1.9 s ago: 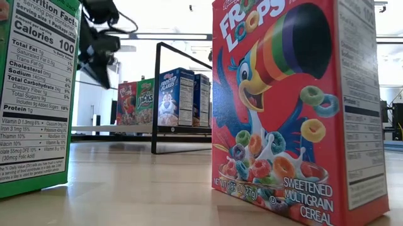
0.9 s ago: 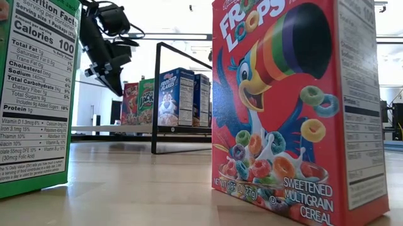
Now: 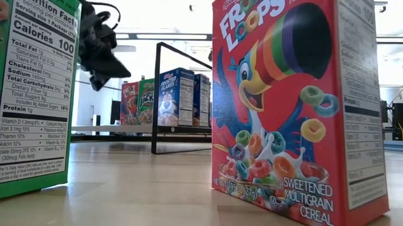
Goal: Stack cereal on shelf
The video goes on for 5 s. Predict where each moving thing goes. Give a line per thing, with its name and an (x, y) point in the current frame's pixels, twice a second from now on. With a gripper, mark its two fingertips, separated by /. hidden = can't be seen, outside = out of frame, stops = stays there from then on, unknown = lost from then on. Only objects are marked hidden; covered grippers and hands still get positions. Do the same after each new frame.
red Froot Loops box: (297, 97) (297, 97) (297, 97) (297, 97) (293, 95) (245, 85) (171, 80) (133, 95) (103, 106) stops
robot's left gripper: (131, 75)/(131, 75) (128, 52)/(128, 52) (123, 59)/(123, 59) (121, 64)/(121, 64) (119, 63)/(119, 63) (113, 46)/(113, 46) (99, 32)/(99, 32) (96, 36)/(96, 36) (94, 34)/(91, 31) (95, 6)/(92, 3) (115, 35)/(92, 19)
robot's right gripper: (225, 66)/(225, 66) (234, 49)/(234, 49) outside/(294, 12) outside/(307, 35) (299, 46)/(350, 88) (283, 31)/(302, 57) (142, 41)/(160, 54) (113, 67)/(126, 76) (103, 82)/(123, 92) (170, 42)/(173, 47) (203, 55)/(204, 55)

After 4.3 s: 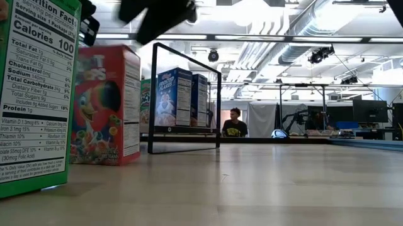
red Froot Loops box: (103, 105) (105, 107) (105, 107) (105, 107) (104, 102) (96, 80) (107, 83) (114, 92) (113, 98) (117, 100) (117, 100)
robot's left gripper: (93, 6)/(90, 4) (105, 14)/(88, 1) (128, 48)/(98, 30) (126, 80)/(95, 66) (119, 79)/(100, 73) (102, 54)/(90, 53) (113, 66)/(104, 68) (120, 74)/(108, 76) (118, 77)/(103, 79) (117, 60)/(106, 64) (109, 70)/(108, 69)
robot's right gripper: (118, 38)/(136, 56) (190, 75)/(191, 75) (222, 37)/(222, 37) (227, 34)/(227, 34) (228, 35)/(228, 35) (228, 36)/(228, 36) (228, 41)/(228, 41) (223, 46)/(223, 46) (219, 43)/(219, 43) (216, 37)/(216, 37) (232, 44)/(232, 44)

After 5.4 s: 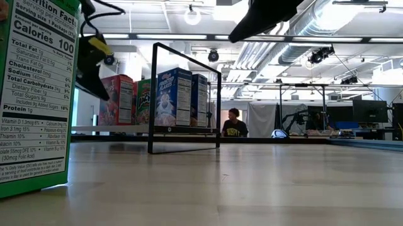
green Apple Jacks box: (25, 91) (25, 91) (25, 91) (25, 91) (25, 91) (25, 91) (25, 91) (27, 88) (29, 85) (31, 82) (79, 83)
robot's left gripper: (109, 98)/(109, 98) (113, 97)/(113, 97) (114, 100)/(114, 100) (117, 98)/(117, 98) (117, 96)/(117, 96) (103, 62)/(103, 62) (34, 2)/outside outside (54, 36)/outside (44, 39)/outside (99, 35)/(81, 34)
robot's right gripper: (229, 49)/(229, 49) (229, 50)/(229, 50) (229, 51)/(229, 51) (230, 51)/(230, 51) (230, 51)/(230, 51) (222, 49)/(222, 49) (235, 46)/(235, 46) (237, 47)/(237, 47) (242, 44)/(242, 44) (248, 39)/(248, 39) (248, 39)/(248, 39)

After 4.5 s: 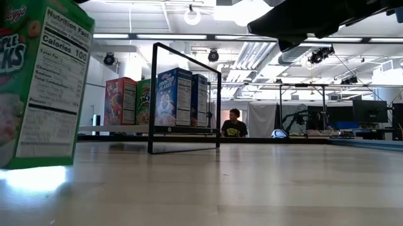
green Apple Jacks box: (31, 82) (79, 83) (119, 86) (126, 92) (134, 99) stops
robot's left gripper: (44, 39)/outside (99, 35)/(81, 34) (124, 65)/(113, 67) (132, 77)/(123, 79) (135, 78)/(122, 82) (140, 66)/(128, 71) (131, 56)/(128, 55) (127, 91)/(127, 91) (131, 89)/(131, 89) (134, 65)/(134, 65) (143, 42)/(143, 42)
robot's right gripper: (248, 39)/(248, 39) (248, 39)/(248, 39) (238, 44)/(238, 44) (230, 53)/(230, 53) (230, 53)/(230, 53) (230, 53)/(230, 53) (232, 59)/(232, 59) (231, 58)/(231, 58) (231, 59)/(231, 59) (234, 55)/(234, 55) (379, 25)/(376, 34)

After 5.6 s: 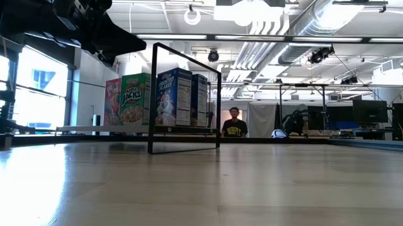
blue Frosted Flakes box: hidden hidden hidden hidden (253, 40) (135, 83) (104, 97) (104, 101) (104, 105) stops
robot's left gripper: (145, 44)/(145, 44) (145, 44)/(145, 44) (145, 45)/(145, 45) (138, 35)/(138, 35) (132, 38)/(132, 38) (129, 44)/(129, 44) (125, 41)/(125, 41) (118, 25)/(117, 24) (100, 24)/(81, 11) (122, 48)/(89, 26) (121, 75)/(93, 65)
robot's right gripper: outside outside outside outside (266, 27)/(271, 44) (148, 64)/(157, 75) (114, 74)/(128, 83) (158, 12)/(163, 21) (185, 45)/(185, 46) (214, 30)/(214, 30) (215, 30)/(215, 30)

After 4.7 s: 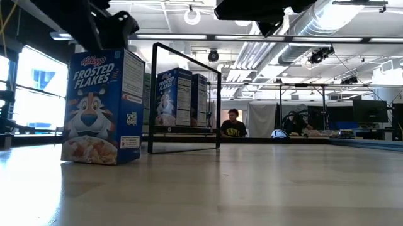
blue Frosted Flakes box: (104, 106) (103, 106) (95, 99) (113, 79) (136, 86) (148, 93) (148, 95) (150, 95) (152, 95) (153, 95) (157, 95)
robot's left gripper: (127, 64)/(98, 49) (118, 78)/(94, 71) (100, 70)/(76, 67) (120, 55)/(102, 55) (141, 62)/(127, 62) (151, 62)/(136, 64) (147, 54)/(132, 55) (120, 88)/(120, 88) (136, 91)/(136, 91) (135, 95)/(135, 95) (147, 100)/(147, 99)
robot's right gripper: (214, 27)/(214, 27) (215, 30)/(215, 30) (215, 30)/(215, 30) (216, 32)/(216, 32) (217, 32)/(217, 32) (217, 31)/(217, 31) (217, 30)/(217, 30) (234, 49)/(234, 49) stops

